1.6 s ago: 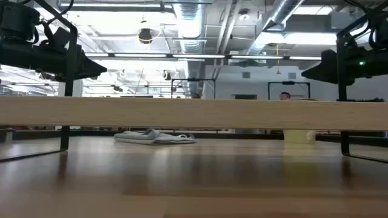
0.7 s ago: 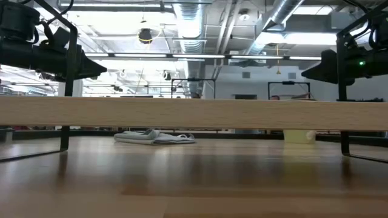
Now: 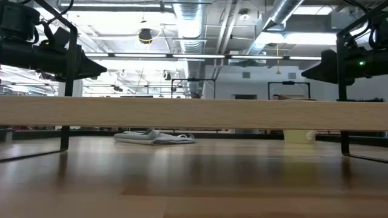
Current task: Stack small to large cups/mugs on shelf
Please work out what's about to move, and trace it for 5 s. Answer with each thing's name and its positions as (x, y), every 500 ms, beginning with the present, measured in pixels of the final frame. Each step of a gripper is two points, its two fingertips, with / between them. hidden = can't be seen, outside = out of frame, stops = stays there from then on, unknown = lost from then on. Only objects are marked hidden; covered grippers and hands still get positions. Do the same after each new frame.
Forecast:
robot's right gripper: (299, 79)/(304, 81) (300, 79)/(304, 81) (299, 79)/(304, 81) (300, 79)/(304, 81) (300, 79)/(304, 81) (300, 79)/(304, 81) (299, 79)/(304, 81) (300, 70)/(304, 74) (305, 44)/(308, 49) (302, 59)/(305, 63) (294, 52)/(297, 56)

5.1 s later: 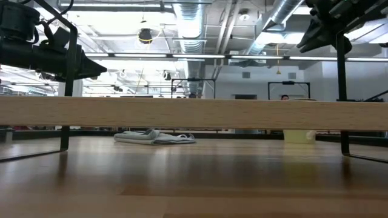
robot's right gripper: (294, 52)/(297, 56) (292, 51)/(295, 55) (290, 48)/(297, 57) (288, 47)/(298, 60) (295, 57)/(307, 68) (304, 68)/(320, 76) (304, 89)/(323, 92) (302, 98)/(321, 97) (302, 97)/(321, 97) (302, 97)/(321, 97) (305, 110)/(325, 109)

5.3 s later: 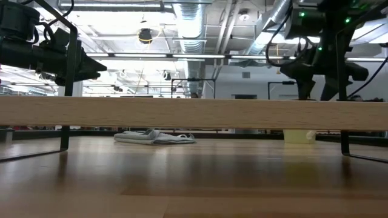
light green mug with white handle: (300, 122) (300, 122) (300, 122) (300, 122) (300, 122) (299, 122) (299, 122) (299, 122) (298, 122) (297, 121) (286, 108)
robot's right gripper: (298, 109)/(317, 109) (298, 114)/(318, 114) (299, 115)/(317, 115) (302, 115)/(314, 115) (304, 115)/(312, 115) (305, 115)/(311, 115) (307, 115)/(310, 115) (307, 115)/(310, 115) (307, 115)/(310, 115) (306, 115)/(310, 115) (296, 104)/(299, 104)

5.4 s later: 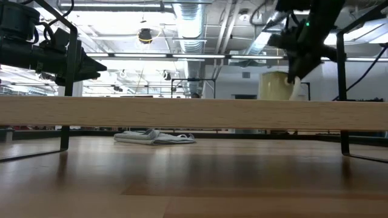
light green mug with white handle: (278, 97) (272, 82) (269, 68) (269, 53) (266, 48) (277, 44) (298, 52) (315, 50) (319, 44) (323, 42) (327, 41)
robot's left gripper: (100, 75)/(106, 70) (100, 75)/(106, 70) (100, 75)/(106, 70) (101, 75)/(106, 70) (101, 81)/(107, 76) stops
robot's right gripper: (286, 86)/(289, 87) (287, 74)/(290, 75) (276, 51)/(280, 51) (288, 33)/(293, 34) (277, 22)/(283, 24) (293, 18)/(300, 20) (325, 26)/(333, 28) (344, 25)/(353, 27) (357, 18)/(367, 19) (365, 10)/(376, 12) (375, 6)/(387, 7)

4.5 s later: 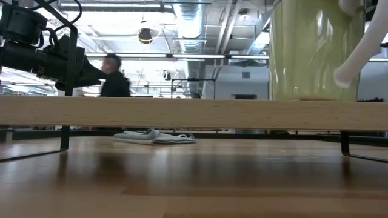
light green mug with white handle: (323, 42) (327, 41) (327, 40) (326, 39) (329, 39) (337, 41) (344, 42) (343, 41) (342, 41) (342, 46) (342, 46)
robot's right gripper: (365, 10)/(376, 12) (375, 6)/(387, 7) (373, 5)/outside outside outside outside outside outside (381, 2)/outside outside outside

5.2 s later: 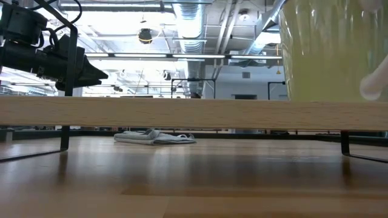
robot's right gripper: outside outside outside outside (223, 0)/(235, 3) (227, 20)/(237, 17) (206, 37)/(214, 36) (210, 43)/(217, 46) (245, 59)/(249, 63) (272, 56)/(275, 61) (280, 64)/(283, 68)

